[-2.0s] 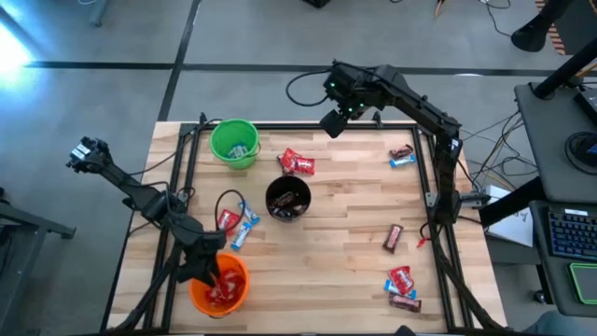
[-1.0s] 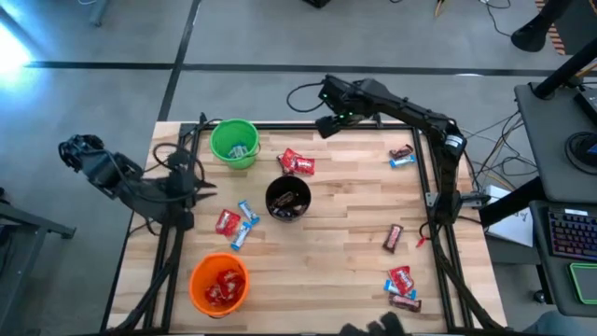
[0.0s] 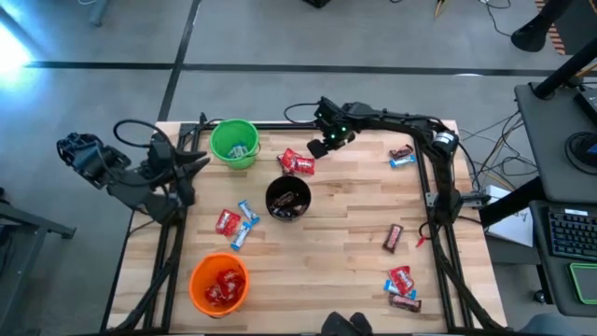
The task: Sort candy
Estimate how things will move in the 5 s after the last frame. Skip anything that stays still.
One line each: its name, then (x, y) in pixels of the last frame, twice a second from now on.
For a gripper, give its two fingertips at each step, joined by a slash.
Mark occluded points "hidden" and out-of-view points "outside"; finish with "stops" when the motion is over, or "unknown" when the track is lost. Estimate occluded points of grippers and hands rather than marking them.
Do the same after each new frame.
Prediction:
robot's left gripper: (208, 154)/(211, 159) (211, 154)/(214, 158) (212, 153)/(215, 157) (217, 156)/(221, 160) stops
robot's right gripper: (316, 155)/(325, 150) (307, 155)/(314, 150) (312, 162)/(318, 155) (310, 162)/(314, 154) (298, 160)/(302, 151) (302, 164)/(305, 155) (300, 166)/(303, 156) (302, 172)/(305, 163) (306, 165)/(306, 164) (308, 162)/(308, 162) (311, 153)/(311, 153)

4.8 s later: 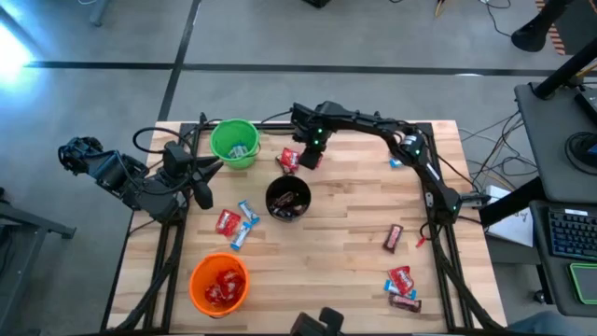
red KitKat packet: (312, 160) hidden (311, 148) (286, 178) (262, 208) (238, 237) (234, 251) (230, 261) (227, 261) (226, 262) (225, 265)
robot's left gripper: (220, 158)/(223, 162) (224, 165)/(227, 169) (223, 168)/(226, 172) (215, 166)/(218, 170) (215, 169)/(217, 173) (216, 175)/(218, 180) (215, 174)/(217, 179) (218, 184)/(219, 188) (219, 240)/(217, 243) (220, 250)/(217, 258) (220, 256)/(214, 268)
robot's right gripper: (310, 158)/(310, 158) (314, 146)/(314, 146) (307, 152)/(307, 152) (284, 179)/(284, 179) (262, 209)/(262, 209) (236, 236)/(236, 236) (232, 251)/(232, 251) (229, 261)/(229, 261) stops

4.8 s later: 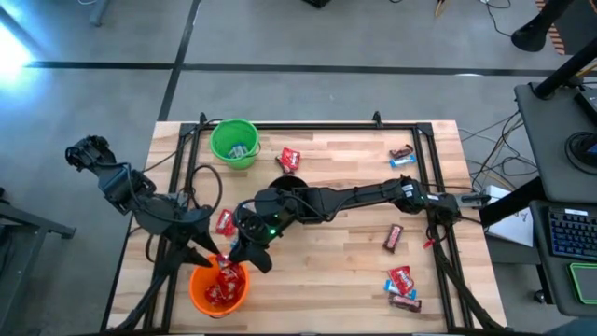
red KitKat packet: (226, 264) (223, 266) (220, 267) (221, 268) (213, 273) (206, 280) (210, 280) stops
robot's left gripper: (218, 255)/(213, 266) (222, 259)/(216, 270) (221, 268)/(217, 273) (217, 272)/(217, 273) (214, 272)/(214, 272) (199, 287)/(199, 287) (200, 280)/(197, 286) (210, 270)/(205, 279) (227, 218)/(226, 228) (215, 186)/(216, 195) (211, 169)/(214, 178)
robot's right gripper: (226, 263)/(226, 263) (221, 265)/(221, 265) (220, 263)/(220, 263) (220, 264)/(220, 263) (220, 267)/(218, 259) (219, 236)/(219, 229) (222, 227)/(222, 220) (253, 202)/(259, 192) (301, 194)/(309, 183) (301, 196)/(308, 186) (275, 193)/(281, 183)

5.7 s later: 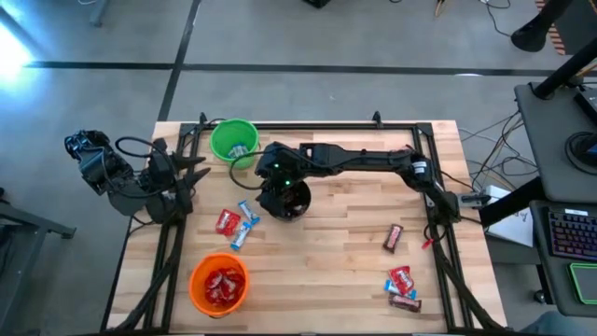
black bucket: (288, 199) (288, 199) (288, 199) (288, 199) (288, 199) (288, 199) (288, 199) (288, 199) (298, 201) (308, 201) (312, 201)
robot's left gripper: (207, 160)/(211, 168) (212, 182)/(215, 190) (215, 188)/(220, 193) (226, 188)/(231, 192) (247, 201)/(253, 204) (249, 206)/(256, 207) (240, 207)/(248, 207) (242, 212)/(250, 210) (244, 217)/(252, 215) (248, 215)/(255, 212) (245, 213)/(253, 210)
robot's right gripper: (257, 200)/(260, 189) (274, 188)/(279, 176) (296, 150)/(303, 137) (313, 135)/(320, 123) (318, 127)/(325, 115) (320, 128)/(326, 116) (319, 128)/(327, 117) (328, 133)/(336, 122) (330, 135)/(337, 123) (330, 138)/(336, 126) (328, 142)/(334, 130)

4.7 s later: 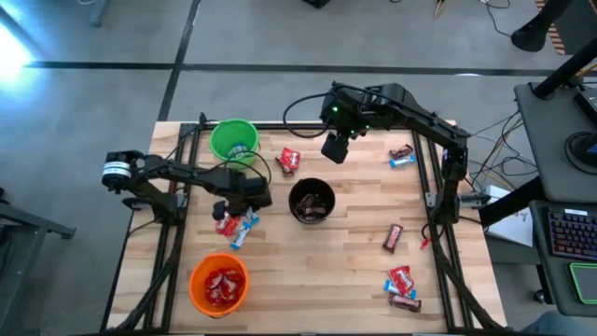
blue and white candy bar: (248, 212) (248, 211) (250, 210) (255, 204) (259, 195) (258, 174) (250, 161) (241, 147) (233, 132) (232, 135) (235, 149)
robot's left gripper: (246, 214)/(254, 212) (245, 213)/(252, 211) (247, 212)/(253, 211) (256, 206)/(256, 206) (264, 196)/(264, 196) (266, 177)/(266, 177) (254, 160)/(254, 160) (232, 142)/(232, 142) (227, 130)/(227, 130) (233, 130)/(234, 130) (231, 131)/(237, 133)
robot's right gripper: (329, 141)/(335, 129) (329, 142)/(334, 130) (329, 142)/(334, 130) (329, 142)/(334, 130) (332, 143)/(336, 131) (332, 143)/(336, 131) (327, 144)/(334, 133) (319, 152)/(328, 142) (319, 158)/(327, 148) stops

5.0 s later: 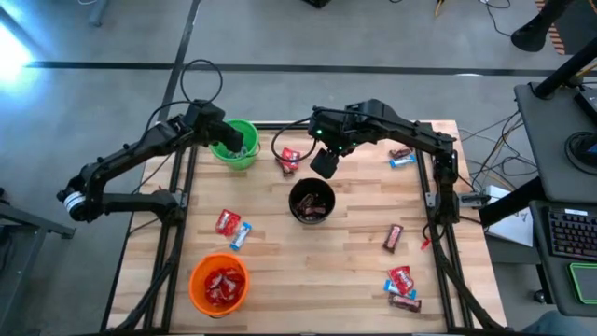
robot's left gripper: (231, 131)/(237, 133) (236, 141)/(242, 144) (234, 142)/(238, 146) (224, 168)/(228, 170) (212, 190)/(217, 192) (213, 199)/(218, 203) (218, 208)/(224, 211) (221, 214)/(229, 218) (221, 224)/(231, 228) (224, 224)/(231, 230) (229, 225)/(229, 225)
robot's right gripper: (324, 158)/(331, 147) (324, 158)/(331, 148) (306, 170)/(312, 159) (305, 178)/(310, 166) (308, 179)/(313, 167) (310, 180)/(314, 167) (314, 180)/(318, 167) (318, 172)/(322, 159) (322, 171)/(326, 158) stops

